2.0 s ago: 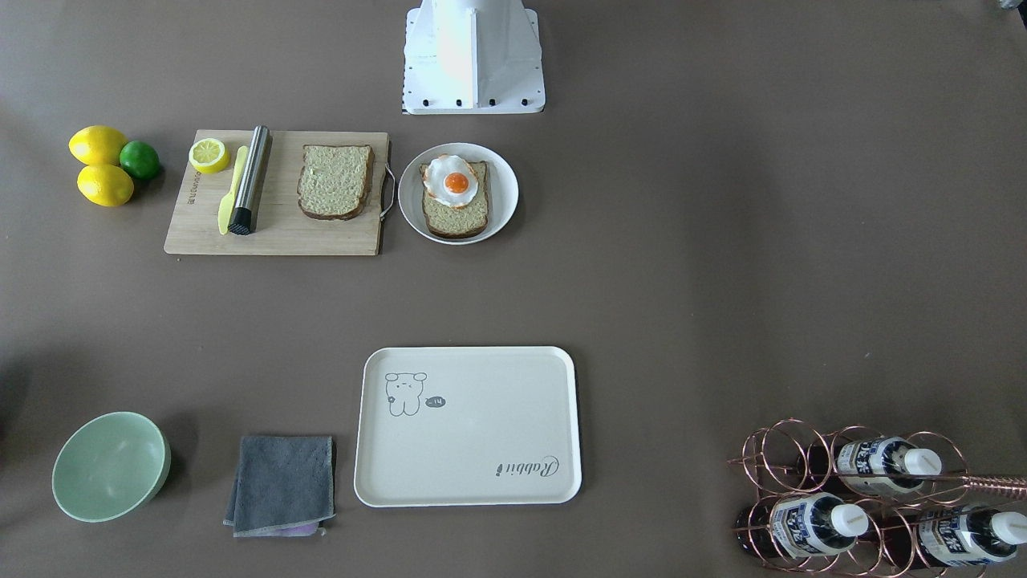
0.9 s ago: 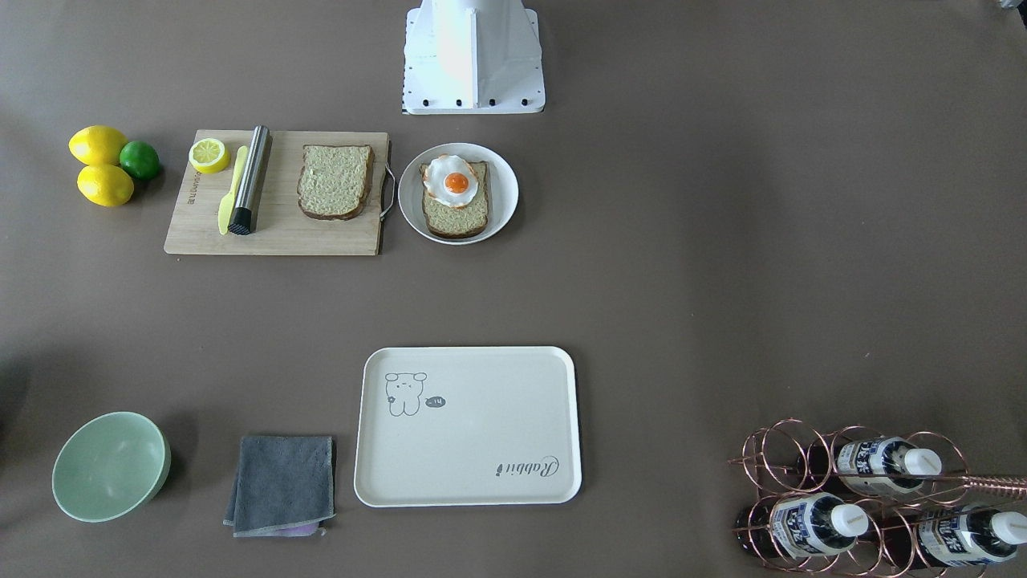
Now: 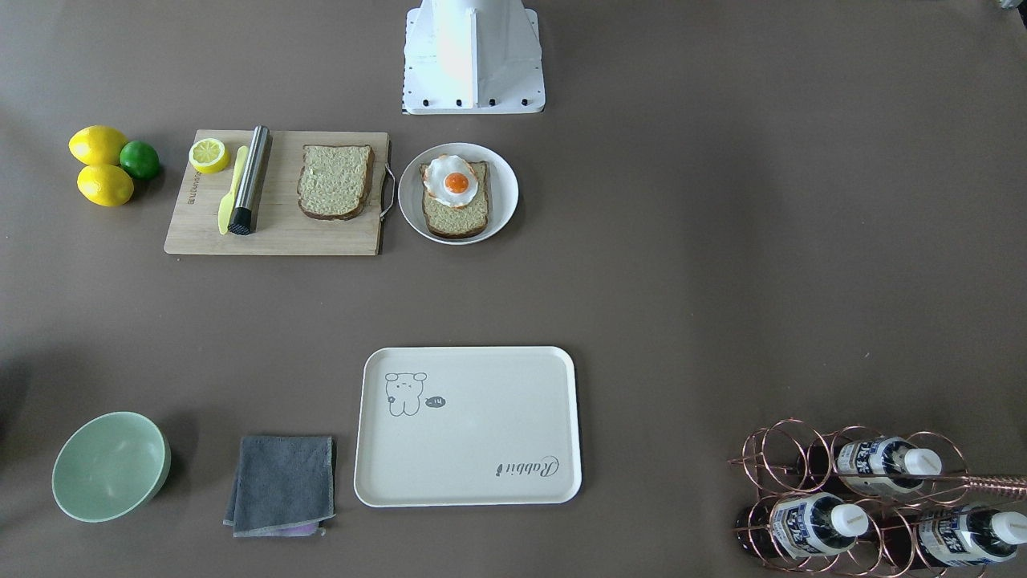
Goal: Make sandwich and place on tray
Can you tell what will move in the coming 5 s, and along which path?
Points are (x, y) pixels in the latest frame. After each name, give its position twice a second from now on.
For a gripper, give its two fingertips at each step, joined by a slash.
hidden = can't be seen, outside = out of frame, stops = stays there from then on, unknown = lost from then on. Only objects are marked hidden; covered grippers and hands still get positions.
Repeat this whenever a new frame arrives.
robot's left gripper: outside outside outside outside outside outside outside outside outside outside (1022, 310)/(947, 295)

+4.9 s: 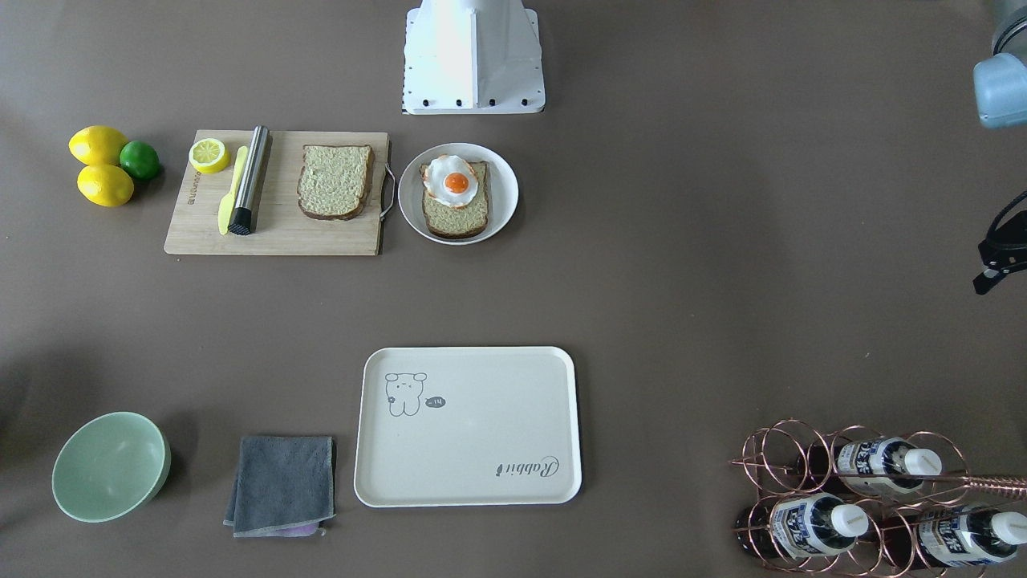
robot's left gripper: outside/(964, 292) (908, 315)/(843, 296) (825, 306)/(763, 284) (758, 292)/(704, 277) (736, 300)/(681, 285) (728, 300)/(671, 286) (728, 297)/(671, 283) (729, 296)/(671, 281) (730, 295)/(673, 281) (732, 292)/(675, 278) (736, 284)/(680, 269)
robot's right gripper: outside outside outside (43, 282)/outside (141, 270)/(75, 287) (219, 233)/(164, 254) (269, 207)/(218, 223) (307, 183)/(259, 195) (326, 166)/(281, 178) (327, 166)/(290, 175) (325, 172)/(289, 181)

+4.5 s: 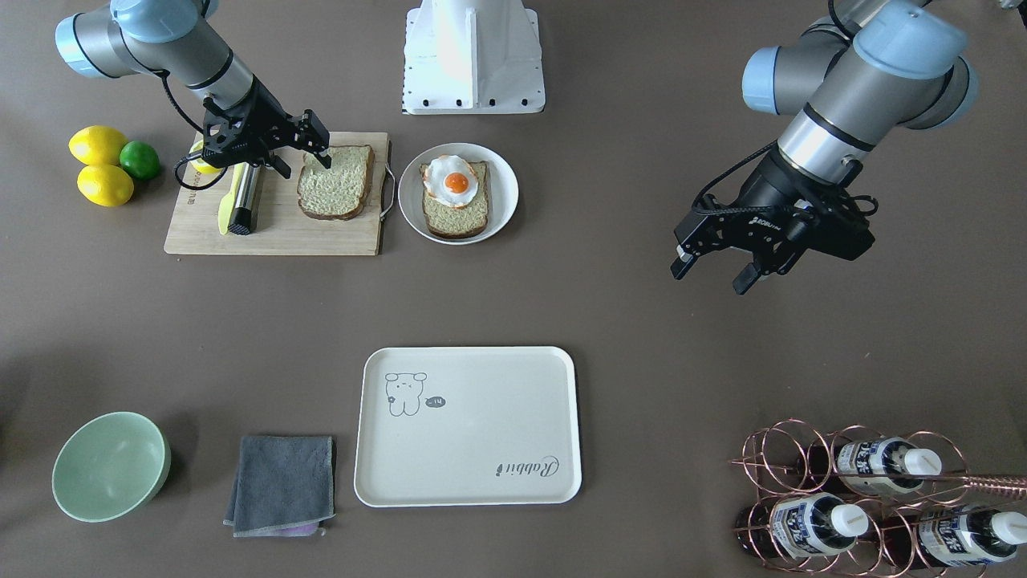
plain bread slice: (335, 180) (337, 180) (338, 180) (340, 177) (367, 170) (402, 163) (423, 168) (443, 174) (448, 176) stops
robot's right gripper: (327, 166)/(290, 176) (325, 173)/(289, 181) (317, 177)/(300, 181) (311, 173)/(308, 174) (318, 156)/(316, 156) (372, 153)/(370, 153) (398, 173)/(396, 174) (418, 167)/(416, 168) (424, 169)/(422, 169) (426, 171)/(423, 173) (434, 167)/(408, 180)

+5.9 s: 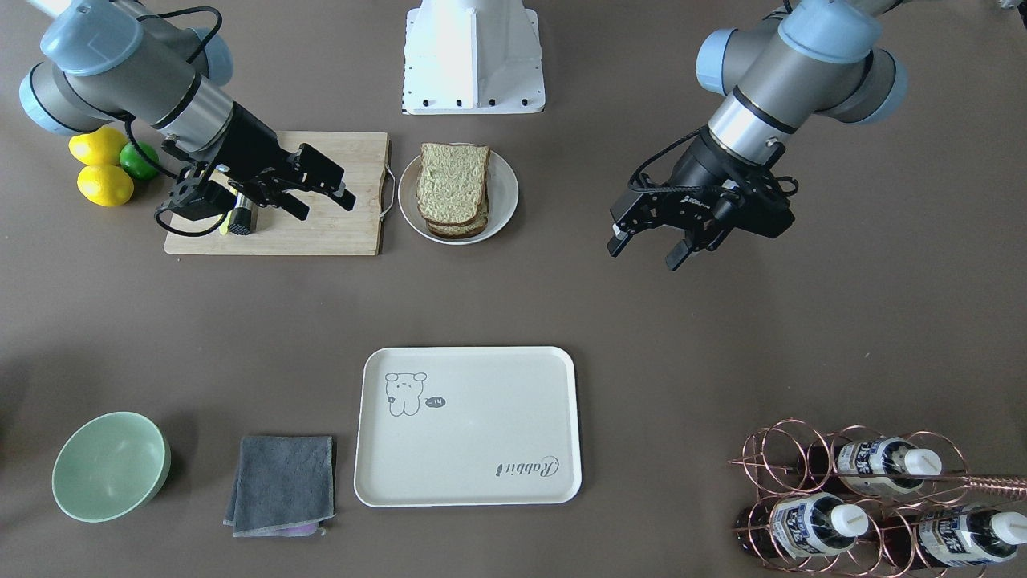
robot's left gripper: (669, 268)/(615, 255) (606, 244)/(554, 232) (573, 223)/(524, 211) (560, 209)/(517, 199) (545, 196)/(510, 187) (538, 188)/(503, 179) (535, 187)/(501, 179) (534, 189)/(502, 182) (527, 189)/(502, 183) (519, 190)/(500, 185) (507, 189)/(506, 189)
robot's right gripper: (354, 206)/(311, 215) (263, 247)/(212, 252) (140, 274)/(73, 283) (56, 268)/outside outside outside outside outside outside stops

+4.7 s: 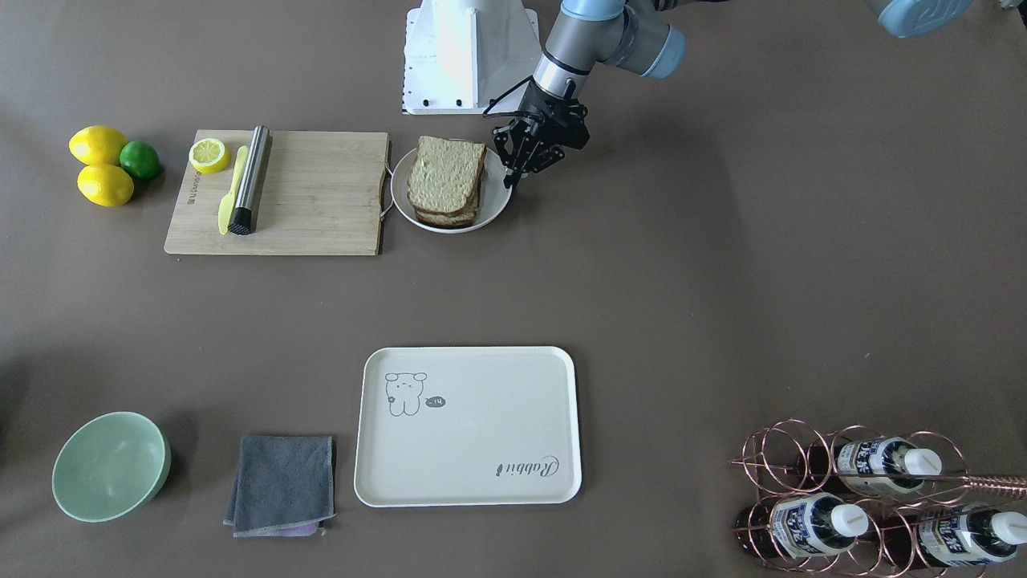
plain bread slice: (446, 175) (449, 177) (450, 183) (444, 220) (438, 258) (438, 312) (436, 371) (439, 398) (446, 405) (456, 411) (456, 411)
round white plate: (451, 186) (453, 194) (454, 206) (451, 243) (449, 280) (451, 335) (452, 390) (457, 416) (464, 422) stops
bread slice with brown crust: (448, 191) (449, 199) (451, 210) (448, 248) (446, 286) (448, 341) (449, 398) (453, 424) (460, 429) stops
robot's left gripper: (512, 189)/(506, 187) (509, 191)/(508, 191) (516, 202)/(514, 201) (511, 208)/(510, 208) (502, 230)/(501, 230) (511, 297)/(510, 298) (506, 355)/(505, 356) (511, 372)/(510, 373) (517, 376)/(516, 377) (522, 377)/(519, 380) (534, 367)/(504, 383)

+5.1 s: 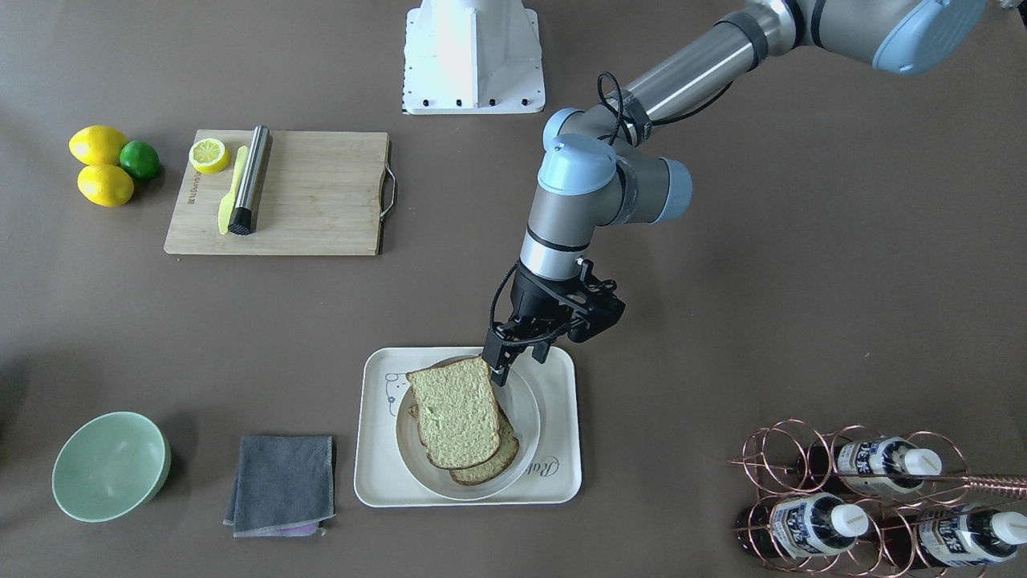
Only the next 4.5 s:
robot's left gripper: (535, 364)/(502, 382) (568, 348)/(521, 362) (609, 341)/(559, 348) (660, 308)/(609, 308) (744, 279)/(695, 272) (843, 260)/(790, 247) (962, 229)/(904, 215) outside/(978, 201) outside/(1010, 183) outside/(1020, 158)

